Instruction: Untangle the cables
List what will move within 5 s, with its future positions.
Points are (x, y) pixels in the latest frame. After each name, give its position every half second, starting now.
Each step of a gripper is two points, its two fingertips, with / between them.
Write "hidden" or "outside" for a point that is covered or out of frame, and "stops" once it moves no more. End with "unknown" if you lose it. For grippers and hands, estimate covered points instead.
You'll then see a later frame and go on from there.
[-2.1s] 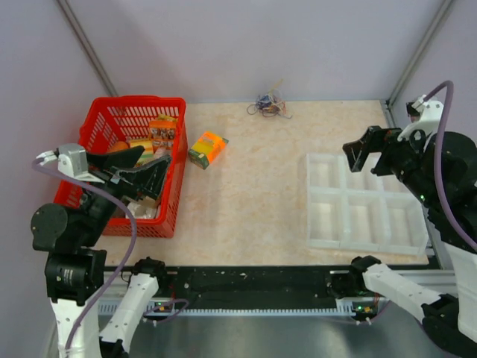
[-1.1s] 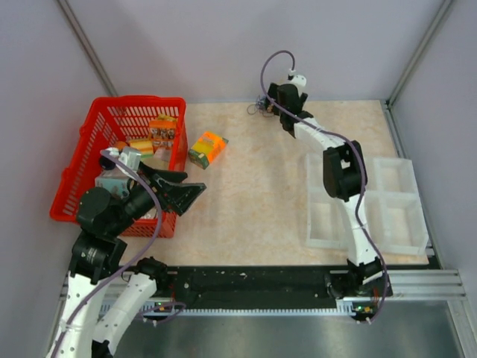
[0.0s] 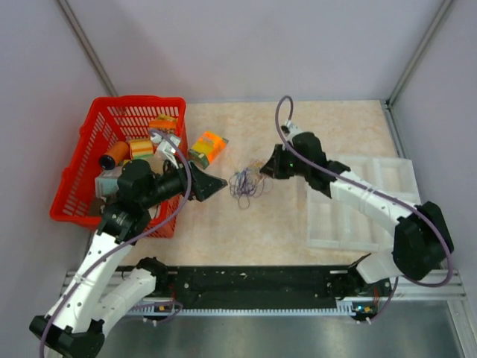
tangle of blue and red cables: (247, 184) (252, 228) (253, 228) (252, 228) (254, 226) (260, 223) (258, 224) (236, 235) (222, 232) stops
dark purple cable: (244, 188) (250, 231) (251, 231) (250, 231) (249, 227) (251, 221) (245, 215) (222, 206) (222, 184) (214, 177) (216, 171)
white cable: (250, 182) (254, 226) (255, 226) (255, 226) (258, 224) (264, 221) (262, 222) (241, 232) (233, 228) stops
white cable: (249, 183) (253, 226) (254, 227) (254, 226) (256, 225) (263, 222) (261, 223) (240, 234) (231, 230) stops
yellow cable: (254, 175) (258, 219) (259, 220) (259, 221) (262, 220) (268, 217) (267, 219) (245, 229) (239, 226) stops
robot's left gripper: (213, 177)/(226, 181) (242, 200)/(251, 203) (243, 216)/(260, 220) (236, 221)/(255, 224) (235, 219)/(244, 220) (232, 217)/(232, 217) (226, 185)/(226, 185) (191, 130)/(191, 130) (197, 83)/(197, 83) (189, 84)/(189, 84) (180, 93)/(180, 93)
robot's right gripper: (262, 170)/(262, 170) (269, 208)/(281, 203) (263, 210)/(270, 209) (259, 210)/(259, 210) (264, 200)/(264, 200) (295, 135)/(296, 135) (281, 188)/(281, 188) (271, 210)/(271, 210) (255, 208)/(268, 195) (211, 216)/(221, 197) (221, 190)/(221, 190)

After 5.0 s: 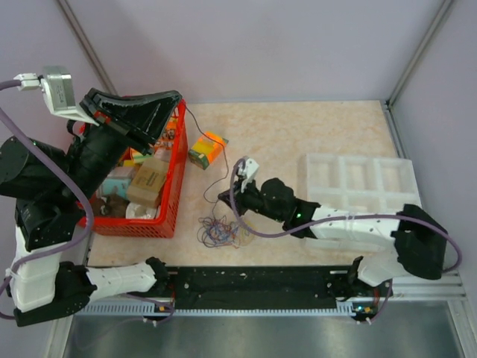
tangle of blue and red cables: (220, 232) (227, 224) stops
dark purple cable: (213, 175) (249, 140) (269, 172) (324, 175) (326, 183) (326, 179) (322, 169) (323, 174) stops
robot's left gripper: (180, 91)/(180, 91) (227, 136)/(227, 136) (253, 163)/(253, 163) (318, 162)/(318, 162) (314, 172)/(321, 173) (296, 166)/(312, 170) (259, 180)/(277, 186) (230, 190)/(247, 198) (236, 196)/(251, 202) (227, 198)/(244, 203) (224, 198)/(243, 202)
robot's right gripper: (219, 194)/(219, 194) (271, 93)/(271, 93) (274, 135)/(274, 135) (342, 147)/(342, 147) (347, 158)/(347, 158) (344, 154)/(345, 154) (336, 143)/(336, 143) (345, 167)/(345, 167) (330, 172)/(342, 174) (309, 166)/(320, 167) (324, 171)/(325, 171)

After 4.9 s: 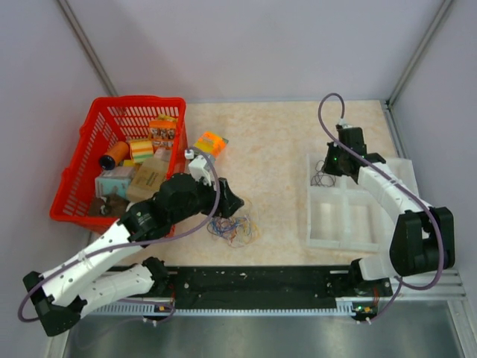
white cable: (237, 223) (237, 223) (245, 223) (255, 213) (289, 156) (338, 118) (420, 129) (364, 144) (342, 162) (343, 147) (329, 192)
yellow cable: (243, 225) (243, 225) (247, 225) (252, 223) (251, 218) (249, 218) (248, 220) (254, 223) stops
robot's left gripper: (224, 197)/(242, 201) (225, 202)/(241, 204) (235, 214)/(253, 216) (235, 224)/(247, 225) (230, 228)/(241, 227) (222, 226)/(234, 226) (219, 226)/(231, 226) (220, 222)/(232, 222) (220, 218)/(233, 218) (220, 217)/(233, 217) (220, 210)/(234, 211)
robot's right gripper: (323, 170)/(323, 170) (303, 171)/(320, 171) (279, 220)/(283, 220) (281, 170)/(281, 170) (321, 110)/(321, 109) (404, 67)/(404, 67) outside (391, 112)/(392, 112) (361, 131)/(361, 131) (374, 119)/(374, 119) (346, 172)/(346, 172)

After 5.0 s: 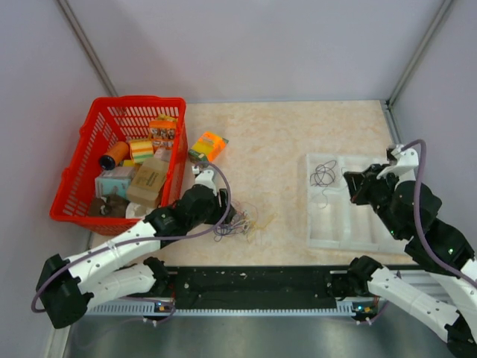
white cable: (329, 192) (328, 212) (327, 214) (326, 217) (325, 218) (325, 218) hidden hidden (325, 218) stops
white cable: (245, 223) (245, 223) (245, 223) (245, 223) (245, 223) (242, 223) (244, 222) (261, 203) (314, 117) (332, 99) (341, 86)
yellow cable: (257, 223) (257, 223) (257, 223) (257, 223) (257, 224) (250, 227) (249, 227) (254, 231) (272, 239) (275, 242) (284, 232)
robot's left gripper: (220, 210)/(234, 211) (215, 205)/(231, 205) (216, 202)/(232, 204) (230, 211)/(246, 214) (230, 212)/(243, 214) (215, 208)/(228, 208) (213, 207)/(226, 207) (237, 223)/(244, 223) (226, 225)/(234, 225) (221, 222)/(229, 222) (231, 202)/(246, 209)
robot's right gripper: (346, 172)/(346, 172) (359, 188)/(359, 188) (330, 215)/(330, 215) (314, 215)/(330, 217) (267, 205)/(283, 204) (234, 223)/(247, 224) (245, 210)/(245, 211) (248, 191)/(248, 191) (322, 106)/(322, 105) (336, 56)/(337, 56) (328, 37)/(328, 36)

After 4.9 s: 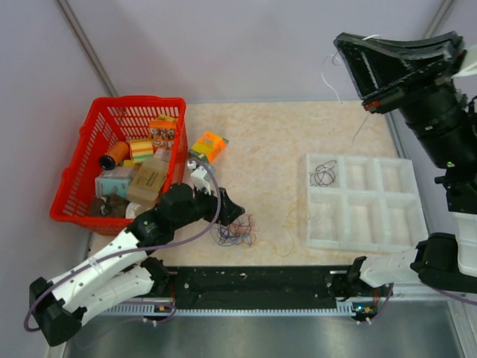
white cable: (341, 86) (341, 91) (339, 98) (341, 101) (381, 107) (354, 148) (345, 180) (337, 201) (327, 217) (322, 222) (318, 222)
yellow cable: (284, 232) (284, 232) (285, 233) (281, 233) (245, 231) (237, 228) (237, 226) (237, 223) (237, 220) (240, 215) (242, 214)
robot's left gripper: (227, 204)/(244, 210) (267, 212)/(283, 228) (287, 216)/(290, 219) (280, 217)/(280, 217) (223, 219)/(223, 219) (227, 210)/(227, 210) (226, 209)/(226, 209) (227, 203)/(227, 203) (227, 200)/(227, 200) stops
robot's right gripper: (335, 35)/(335, 35) (319, 44)/(319, 43) (350, 49)/(350, 49) (346, 57)/(347, 57) (406, 44)/(407, 44) (336, 122)/(337, 122) (354, 132)/(354, 132) (342, 174)/(342, 174) (326, 210)/(326, 210) (319, 205)/(320, 206) (309, 209)/(325, 212)

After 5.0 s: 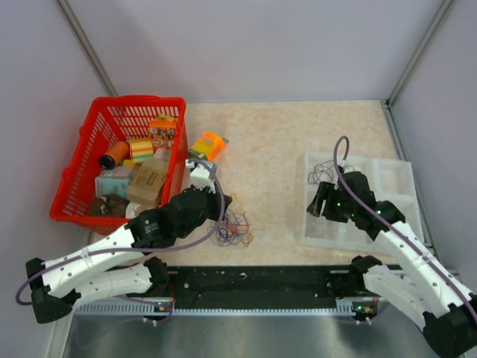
yellow cable: (242, 214) (242, 214) (243, 204) (242, 196) (241, 183) (231, 185) (233, 189) (261, 192) (265, 212) (267, 220) (265, 215)
robot's left gripper: (230, 198)/(230, 198) (231, 199)/(231, 199) (236, 189)/(236, 189) (237, 184)/(237, 184) (235, 170)/(235, 170) (226, 150)/(226, 150) (232, 169)/(232, 169) (255, 180)/(255, 180) (264, 202)/(264, 202) stops
robot's right gripper: (309, 209)/(324, 213) (325, 217)/(334, 222) (305, 204)/(323, 205) (246, 227)/(255, 213) (234, 207)/(241, 196) (232, 168)/(232, 168) (241, 151)/(241, 151) (269, 187)/(270, 186) (266, 201)/(269, 195) (264, 214)/(266, 204) (261, 212)/(261, 211)

